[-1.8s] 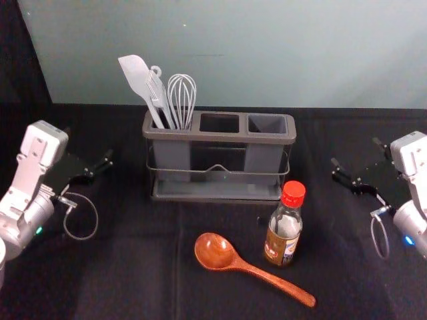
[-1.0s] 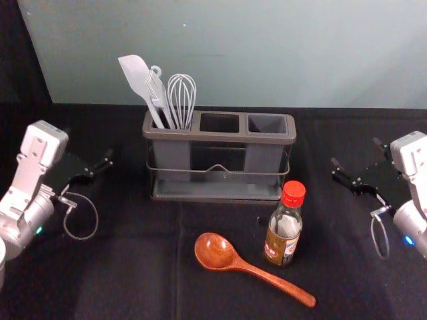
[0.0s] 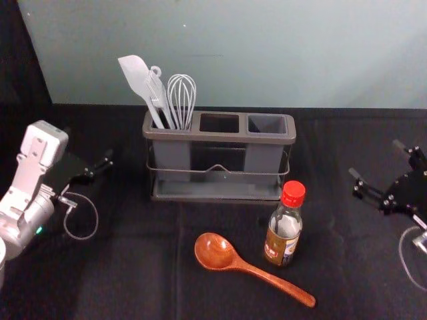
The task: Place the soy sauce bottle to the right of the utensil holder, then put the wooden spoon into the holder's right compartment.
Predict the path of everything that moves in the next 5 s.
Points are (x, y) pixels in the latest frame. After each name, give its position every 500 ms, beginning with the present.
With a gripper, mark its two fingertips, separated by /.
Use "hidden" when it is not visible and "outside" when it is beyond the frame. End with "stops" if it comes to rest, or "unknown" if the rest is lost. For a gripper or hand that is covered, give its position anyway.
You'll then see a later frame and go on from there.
soy sauce bottle with red cap: (284, 228) (284, 228) (284, 228) (284, 228) (284, 228) (284, 228) (284, 228) (286, 222) (330, 198) (360, 177) (339, 168)
robot's right gripper: (351, 174)/(392, 146) (340, 205)/(370, 168) (317, 225)/(337, 186) (286, 226)/(306, 186) (274, 212)/(295, 175) (272, 211)/(293, 174) (275, 203)/(289, 180) (281, 196)/(289, 181) (326, 168)/(336, 153) (364, 146)/(375, 133) (337, 139)/(348, 128)

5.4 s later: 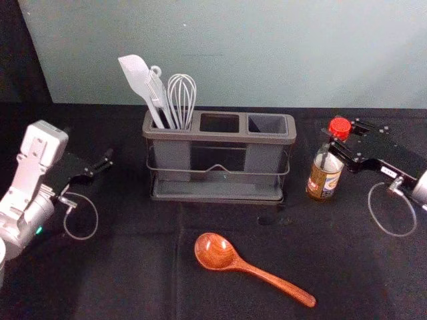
soy sauce bottle with red cap: (327, 163) (319, 161) stops
robot's right gripper: (323, 134)/(333, 124) (314, 131)/(325, 122) (312, 131)/(323, 122) (308, 134)/(326, 118) (304, 139)/(332, 115) (310, 117)/(340, 85) (280, 144)/(305, 100) (222, 247)/(235, 199) (218, 288)/(227, 243) (215, 289)/(225, 246) (212, 281)/(222, 239)

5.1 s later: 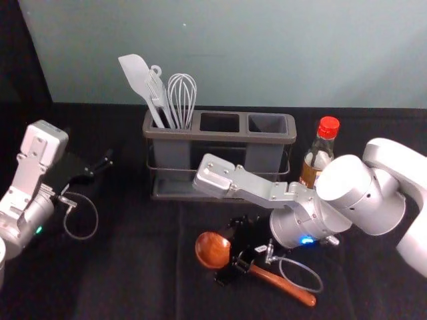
wooden spoon: (247, 267) (246, 267) (246, 267) (246, 268) (246, 261) (247, 222) (253, 167) (260, 99) (256, 59) (248, 52) (244, 64)
robot's right gripper: (212, 279)/(222, 237) (209, 278)/(220, 237) (205, 278)/(216, 238) (205, 279)/(216, 238) (206, 275)/(215, 241) (202, 250)/(213, 214) (218, 163)/(238, 124) (227, 86)/(257, 49) (225, 43)/(257, 9) (217, 38)/(247, 6) (209, 52)/(237, 21)

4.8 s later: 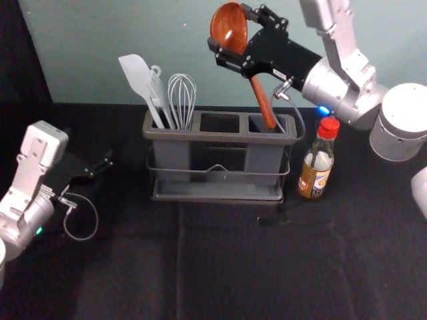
wooden spoon: (242, 56) (246, 77) (250, 98) (268, 109) (266, 121) (266, 127) (265, 129) (258, 130) stops
robot's right gripper: (211, 45)/(239, 14) (210, 67)/(237, 35) (221, 85)/(248, 53) (243, 97)/(271, 65) (247, 110)/(274, 80) (251, 116)/(279, 89) (251, 118)/(278, 91) (249, 121)/(281, 88) (249, 120)/(281, 86) (275, 103)/(316, 70) (325, 141)/(375, 115)

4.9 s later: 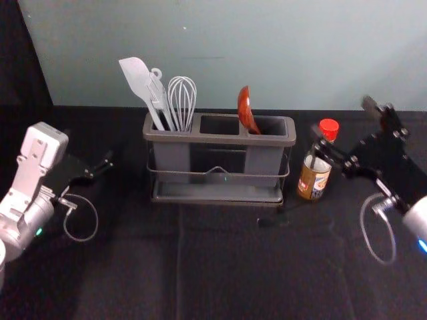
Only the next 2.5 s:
robot's right gripper: (314, 130)/(363, 102) (340, 171)/(388, 150) (331, 188)/(376, 169) stops

